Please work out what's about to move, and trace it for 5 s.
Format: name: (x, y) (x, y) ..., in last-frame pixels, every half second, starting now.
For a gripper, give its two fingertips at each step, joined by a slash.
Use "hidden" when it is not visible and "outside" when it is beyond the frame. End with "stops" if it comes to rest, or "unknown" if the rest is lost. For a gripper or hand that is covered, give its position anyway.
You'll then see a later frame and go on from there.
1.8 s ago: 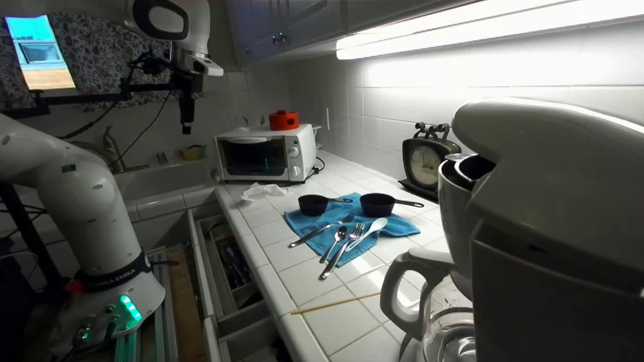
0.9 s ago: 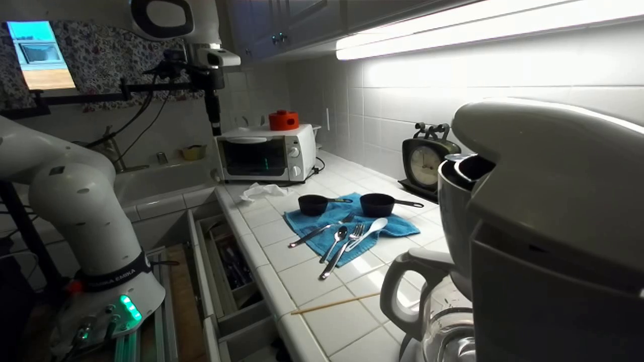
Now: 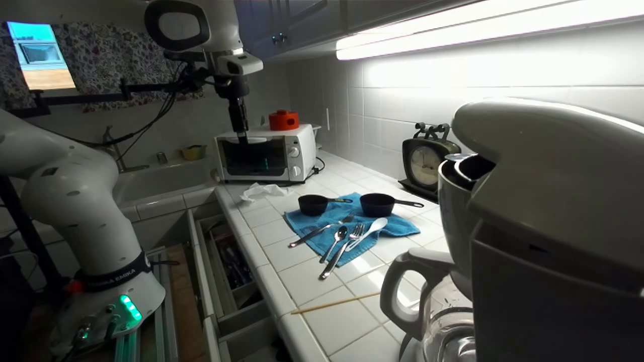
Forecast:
gripper: (244, 144)/(246, 132) (267, 160)/(267, 146) (272, 161)/(271, 148) (303, 180)/(298, 165) (327, 197)/(322, 180) (336, 199)/(329, 182) (356, 207)/(343, 192) (371, 217)/(357, 201) (383, 225)/(367, 211) (390, 227)/(375, 214) (388, 225)/(381, 219)

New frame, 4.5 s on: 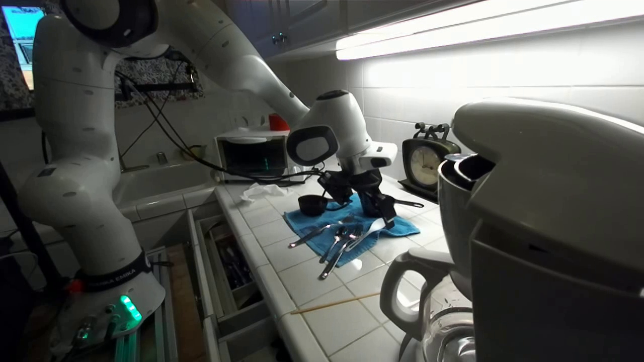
gripper: (390, 227)/(374, 214) (388, 225)/(381, 219) (386, 223)/(385, 222) (386, 222)/(386, 222) (388, 224)/(387, 223) (386, 223)/(385, 222) (387, 225)/(376, 217) (373, 227)/(367, 221) (368, 224)/(367, 223) (371, 226)/(362, 219) (377, 231)/(361, 218)

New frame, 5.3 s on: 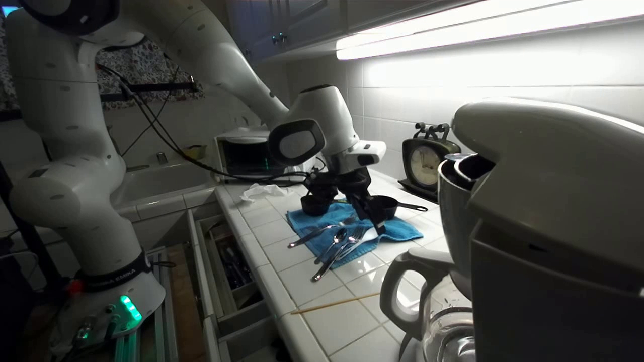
white plastic spoon: (360, 241) (359, 242) (359, 242) (357, 243) (356, 243) (355, 243) (358, 241) (364, 237) (356, 228) (336, 226) (321, 234)
gripper: (381, 232)/(364, 219) (381, 240)/(367, 228) (382, 240)/(368, 228) (379, 239)/(369, 229) (378, 240)/(369, 231) (376, 240)/(370, 234) (377, 240)/(371, 234) (385, 238)/(379, 231) (377, 225)/(371, 219) (353, 217)/(348, 212) (339, 222)/(334, 217)

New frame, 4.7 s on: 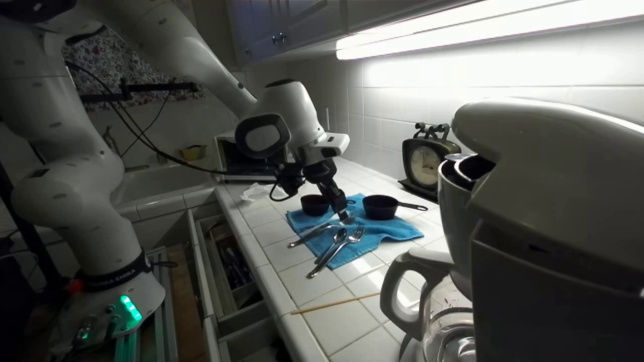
white plastic spoon: (326, 227) (319, 238) (322, 242) stops
gripper: (344, 218)/(338, 213) (338, 227)/(333, 221) (340, 231)/(332, 220) (342, 226)/(330, 211) (348, 218)/(335, 204) (357, 222)/(344, 207) (363, 225)/(355, 207) (358, 220)/(353, 202) (355, 222)/(353, 205) (355, 222)/(355, 207) (356, 218)/(357, 213)

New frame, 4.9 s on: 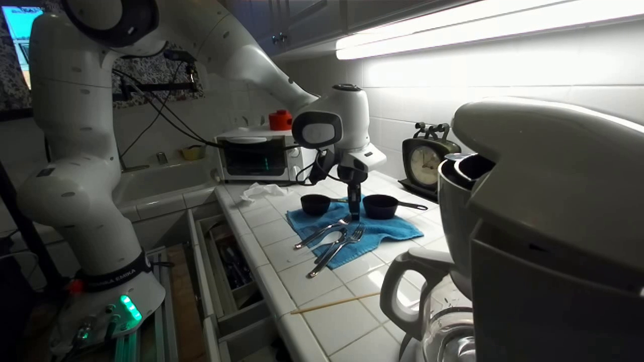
silver fork: (324, 231) (325, 233) (326, 234) (327, 235) (327, 235) (327, 234) (327, 234) (327, 235) (329, 236) (333, 238) (336, 240)
gripper: (356, 220)/(356, 213) (357, 215)/(357, 214) (356, 217)/(356, 212) (353, 215)/(353, 209) (347, 212)/(348, 207) (347, 213)/(346, 207) (348, 214)/(347, 209) (345, 215)/(344, 210) (341, 216)/(341, 213) stops

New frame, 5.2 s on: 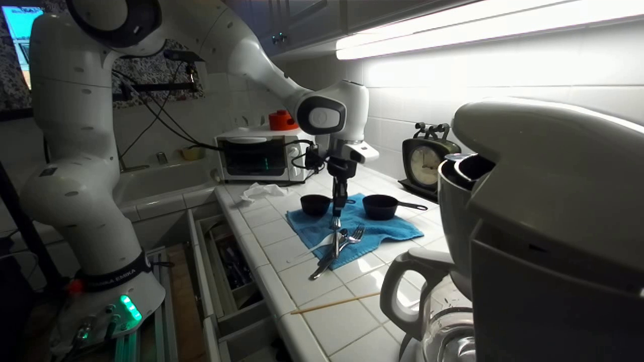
silver fork: (335, 241) (333, 244) (333, 244) (333, 244) (333, 245) (333, 249) (333, 252) (334, 256) stops

